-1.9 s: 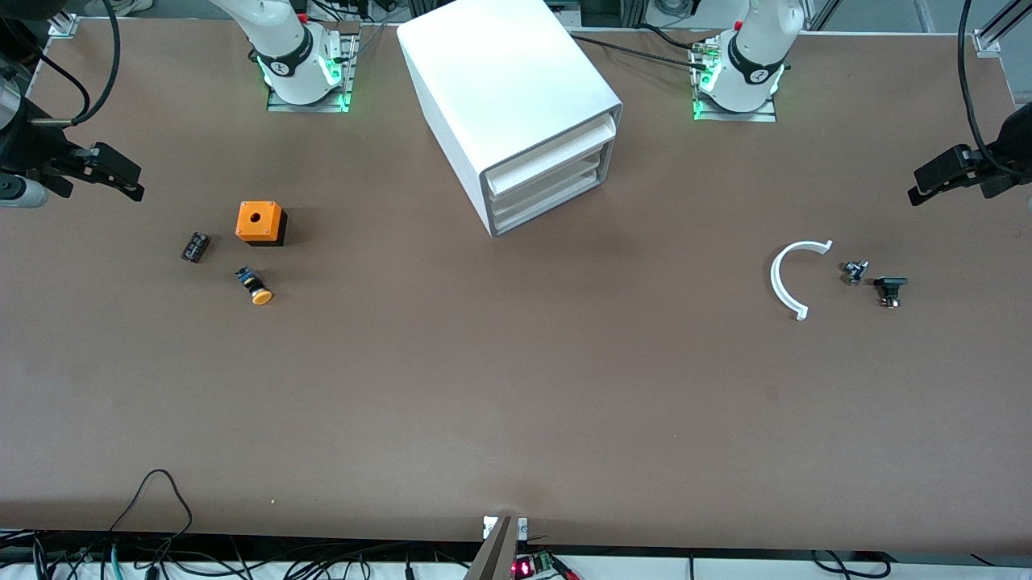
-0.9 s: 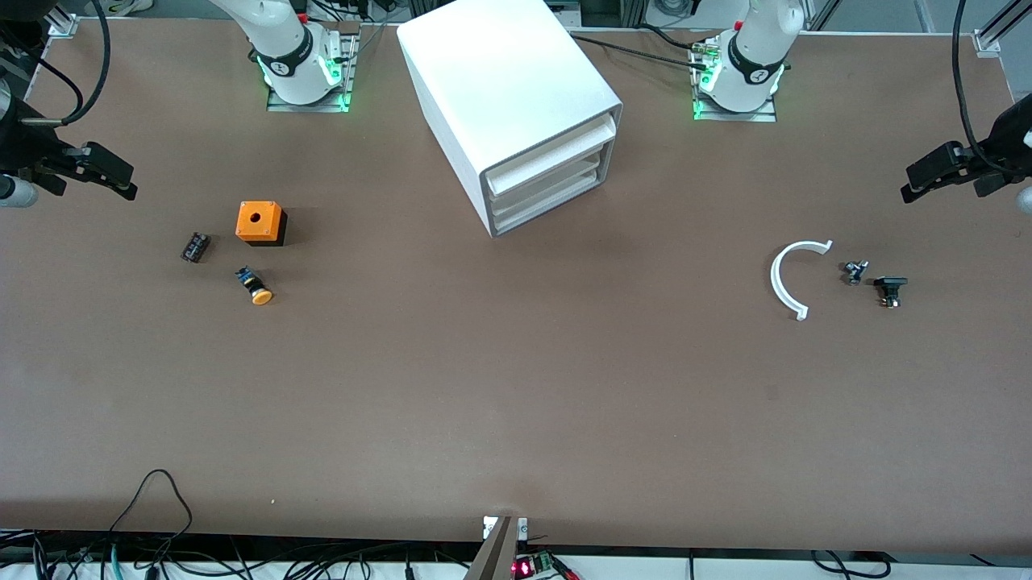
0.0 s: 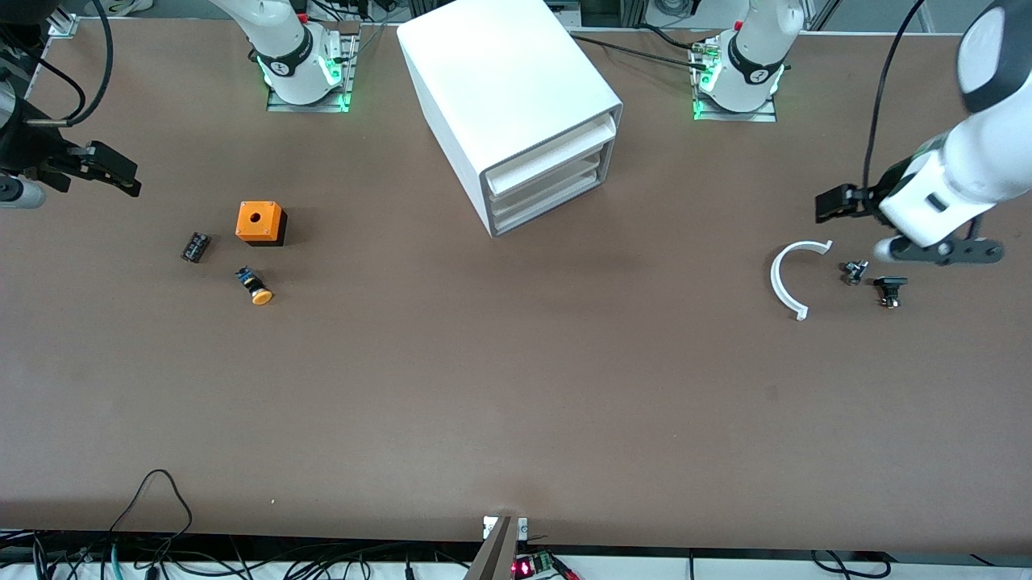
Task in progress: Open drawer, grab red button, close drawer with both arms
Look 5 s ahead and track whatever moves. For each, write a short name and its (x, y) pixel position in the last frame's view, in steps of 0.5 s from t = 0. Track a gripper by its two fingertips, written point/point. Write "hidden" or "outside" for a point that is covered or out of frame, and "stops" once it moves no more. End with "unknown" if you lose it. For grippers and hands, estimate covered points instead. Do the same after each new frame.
white drawer: (526, 127) (526, 127) (526, 127) (526, 127) (526, 127) (526, 127) (527, 129) (548, 167) (572, 211) stops
robot's left gripper: (819, 216)/(880, 218) (743, 224)/(787, 227) (653, 220)/(676, 224) (596, 184)/(607, 201) (574, 165)/(583, 181) (566, 159)/(570, 167) (566, 159)/(568, 164) (600, 209)/(603, 213) (624, 250)/(631, 259) (673, 278)/(697, 301) (754, 307)/(785, 326)
robot's right gripper: (70, 186)/(135, 191) (82, 194)/(146, 198) (123, 215)/(179, 218) (168, 247)/(222, 248) (170, 248)/(224, 248) (175, 248)/(228, 248) (176, 249)/(229, 248) (179, 252)/(233, 250) (234, 273)/(290, 262) (314, 280)/(358, 249) (456, 266)/(480, 216)

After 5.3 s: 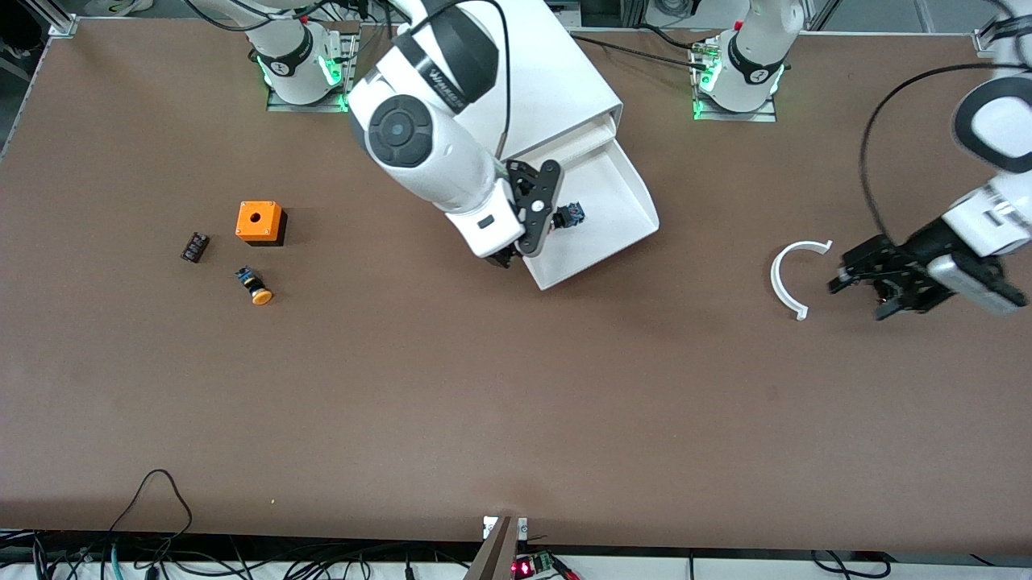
red button: (561, 217) hidden hidden (561, 217) (561, 217) (561, 217) (561, 217) (562, 218) (564, 220) (565, 222) (540, 241)
robot's left gripper: (831, 292)/(873, 317) (905, 240)/(970, 256) (890, 222)/(957, 223) (886, 212)/(954, 211) (892, 205)/(961, 211) stops
robot's right gripper: (516, 255)/(533, 203) (555, 247)/(559, 198) (552, 253)/(552, 206) (555, 252)/(552, 208) (563, 242)/(557, 199) (557, 241)/(551, 198) (558, 239)/(552, 201) (560, 241)/(555, 204) (562, 240)/(557, 210) (565, 233)/(561, 215) (564, 241)/(562, 222)

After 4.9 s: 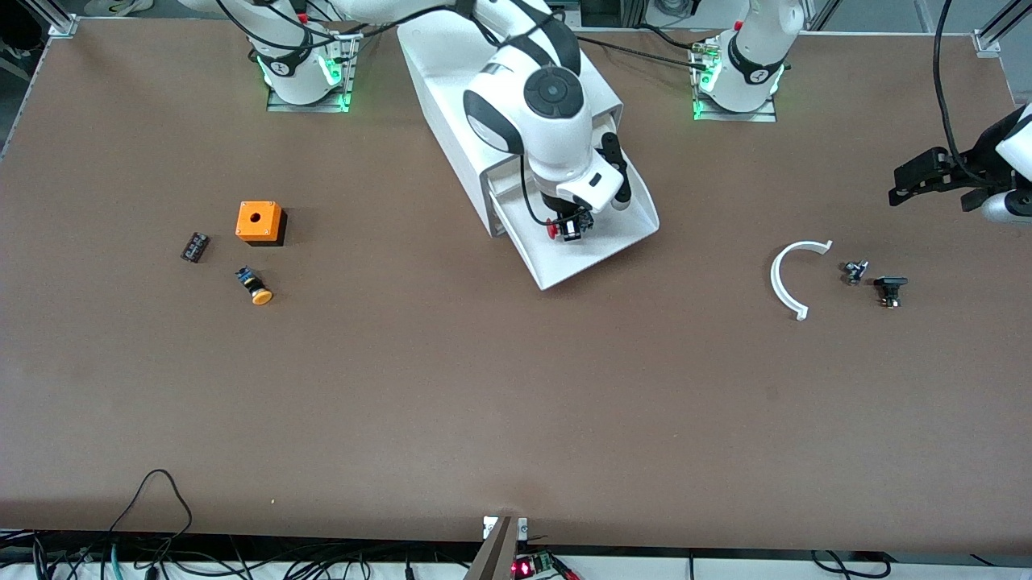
white drawer: (572, 211) (572, 211) (572, 211) (572, 211) (564, 196) (550, 171) (535, 145) (526, 127) stops
red button: (568, 226) (462, 287) (389, 299) (335, 290) (322, 281) stops
robot's left gripper: (893, 200)/(960, 205) (904, 223)/(974, 228) (795, 291)/(846, 287) (671, 314)/(714, 297) (619, 295)/(660, 278) (581, 250)/(623, 240) (553, 213)/(595, 209) (544, 193)/(586, 191) (572, 223)/(615, 216) (676, 274)/(721, 258) (824, 225)/(883, 220)
robot's right gripper: (569, 238)/(565, 219) (474, 293)/(481, 272) (371, 324)/(392, 315) (299, 305)/(320, 302) (311, 286)/(330, 284) (299, 282)/(330, 281) (273, 277)/(322, 280) (238, 275)/(295, 279) (138, 254)/(200, 266) (59, 251)/(124, 260) (43, 224)/(109, 234)

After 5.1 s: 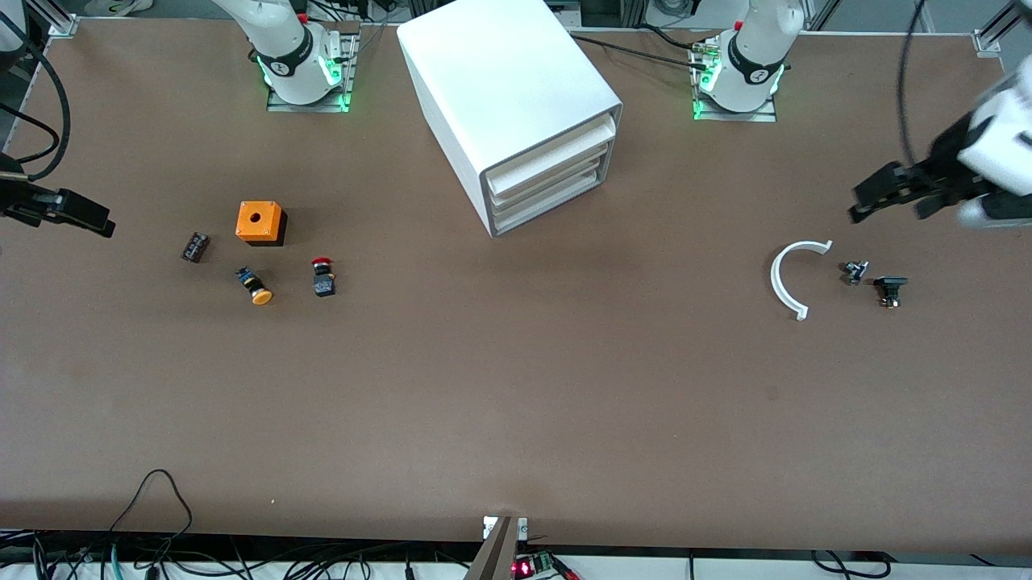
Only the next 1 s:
robot's left gripper: (852, 217)/(913, 214) (936, 175)/(1002, 176) (932, 177)/(1003, 180)

